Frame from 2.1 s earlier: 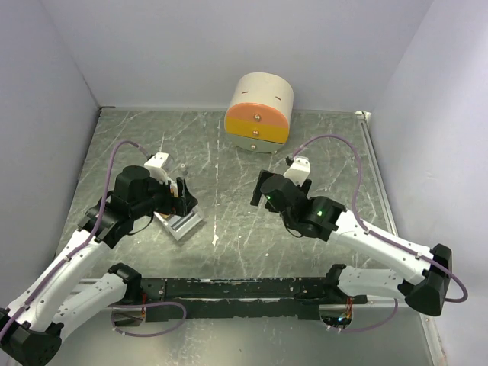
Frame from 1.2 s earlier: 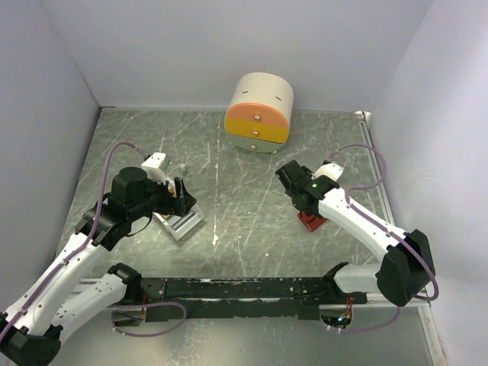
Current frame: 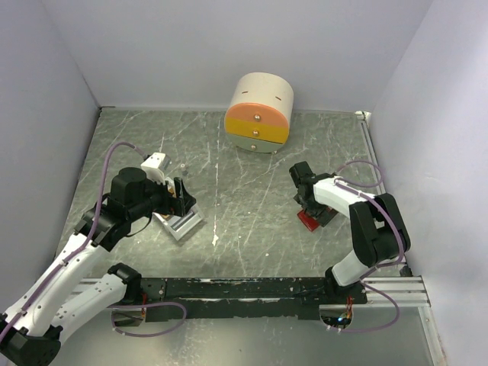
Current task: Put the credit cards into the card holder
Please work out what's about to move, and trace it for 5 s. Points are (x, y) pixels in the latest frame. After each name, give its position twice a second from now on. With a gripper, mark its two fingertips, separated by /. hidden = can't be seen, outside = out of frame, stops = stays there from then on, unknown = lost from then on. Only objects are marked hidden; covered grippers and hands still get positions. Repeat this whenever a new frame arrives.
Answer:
red card holder: (313, 218) (305, 216) (285, 214) (257, 214) (241, 220) (235, 225) (235, 221) (239, 214) (240, 213) (238, 203) (234, 194)
robot's left gripper: (173, 195)/(194, 199) (174, 195)/(194, 199) (188, 192)/(203, 199) (202, 188)/(208, 208) (214, 198)/(214, 218) (220, 209)/(219, 220) (221, 215)/(221, 215) (226, 210)/(226, 210) (222, 193)/(226, 203) (208, 188)/(216, 197) (215, 193)/(220, 197)
robot's right gripper: (306, 205)/(324, 222) (300, 206)/(317, 220) (277, 210)/(295, 215) (247, 214)/(258, 211) (234, 225)/(239, 219) (227, 228)/(231, 223) (228, 225)/(236, 216) (240, 220)/(249, 212) (243, 219)/(245, 217) (241, 204)/(242, 203) (237, 199)/(238, 199)

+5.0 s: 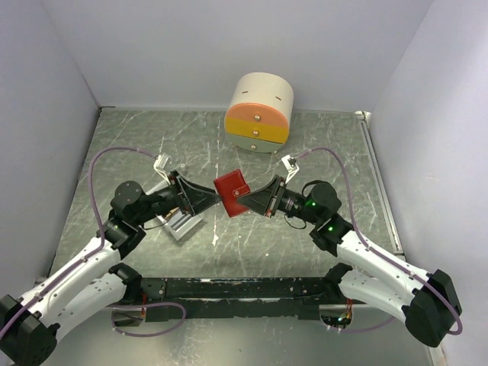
red card holder: (233, 193) (230, 200) (227, 206) (227, 211) (227, 213) (227, 213) (227, 214) (229, 221) (236, 222) (243, 223) (243, 222)
robot's left gripper: (215, 193)/(220, 197) (221, 192)/(223, 193) (219, 198)/(219, 198) (220, 205)/(220, 205) (220, 205)/(221, 205) (221, 205)/(222, 205) (221, 206)/(222, 205) (223, 214)/(223, 214) (224, 216)/(233, 214) (222, 220)/(234, 220) (225, 220)/(237, 221)
robot's right gripper: (237, 199)/(238, 199) (233, 206)/(234, 205) (239, 201)/(250, 198) (237, 210)/(246, 208) (224, 215)/(235, 214) (226, 213)/(233, 212) (230, 212)/(232, 212) (246, 217)/(247, 217) (254, 227)/(255, 227) (249, 226)/(251, 226) (249, 225)/(251, 225)

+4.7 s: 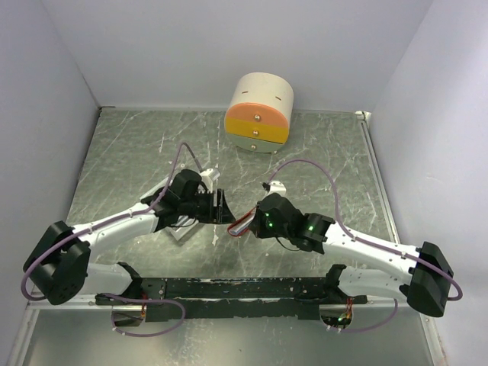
red card holder: (243, 223) (243, 220) (243, 218) (243, 219) (243, 219) (243, 220) (243, 220) (244, 220) (247, 226) (253, 232) (261, 239)
robot's left gripper: (223, 220)/(235, 221) (228, 218)/(240, 220) (228, 217)/(240, 220) (234, 217)/(243, 222) (235, 219)/(242, 223) (235, 221)/(243, 225) (235, 220)/(244, 225) (236, 222)/(244, 226) (239, 225)/(239, 226) (239, 229)/(239, 229) (250, 237)/(250, 237)
robot's right gripper: (249, 226)/(251, 226) (249, 224)/(251, 224) (251, 222)/(252, 222) (252, 223)/(254, 223) (252, 223)/(254, 222) (253, 222)/(254, 222) (252, 222)/(254, 222) (252, 222)/(253, 222) (255, 223)/(257, 223) (257, 224)/(278, 225) (254, 224)/(273, 226)

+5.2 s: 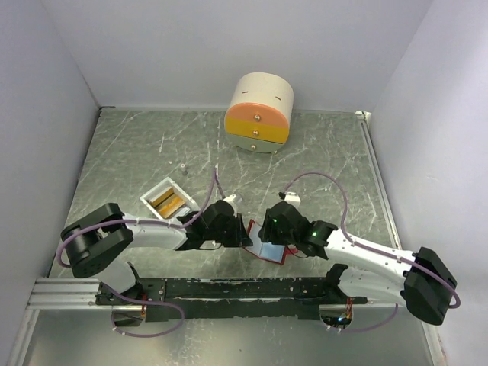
robot's left gripper: (250, 243)/(252, 243) (252, 244)/(252, 244) (250, 244)/(250, 244) (250, 245)/(250, 245) (249, 245)/(249, 245) (250, 245)/(250, 245) (249, 246)/(250, 246) (239, 245)/(246, 245) (223, 227)/(234, 226) (184, 197)/(197, 200) (168, 196)/(181, 203)
robot's right gripper: (259, 233)/(271, 235) (260, 231)/(276, 232) (264, 236)/(281, 241) (262, 237)/(278, 242) (258, 237)/(273, 242) (254, 235)/(266, 242) (250, 229)/(260, 237) (247, 227)/(257, 234) (248, 231)/(256, 234) (248, 234)/(255, 236) (248, 236)/(255, 237)

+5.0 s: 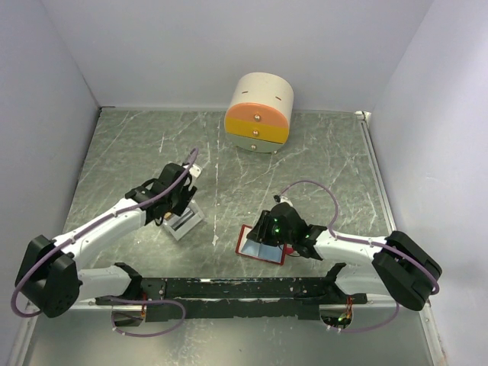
robot's left gripper: (168, 197)/(181, 204) (168, 202)/(180, 213) (168, 201)/(179, 212) (161, 193)/(171, 202) (158, 187)/(167, 196) (158, 187)/(165, 195) (158, 188)/(166, 196) (158, 188)/(165, 195) (157, 189)/(164, 196) (157, 192)/(161, 197) (157, 193)/(160, 195)

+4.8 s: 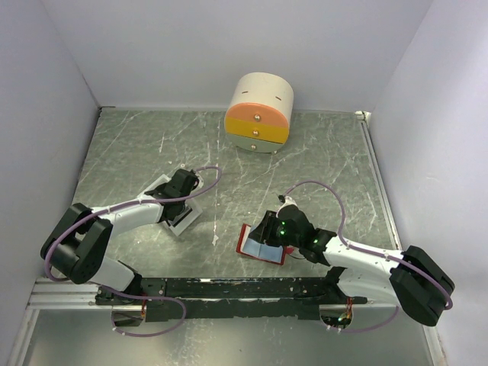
gold credit card with black stripe: hidden hidden hidden hidden (213, 196) (250, 229) (260, 241) (256, 240) (256, 242) (256, 243) (257, 246)
robot's left gripper: (158, 193)/(160, 196) (159, 191)/(159, 191) (162, 188)/(162, 188) (171, 180)/(171, 180) (207, 194)/(207, 194) (243, 227)/(243, 227) (255, 240)/(255, 240) (250, 237)/(250, 237) (251, 239)/(251, 239) (249, 241)/(249, 241) (249, 243)/(249, 243)
robot's right gripper: (250, 235)/(256, 236) (250, 235)/(256, 236) (250, 235)/(257, 237) (254, 237)/(261, 239) (257, 231)/(265, 233) (270, 235)/(278, 237) (279, 241)/(286, 243) stops

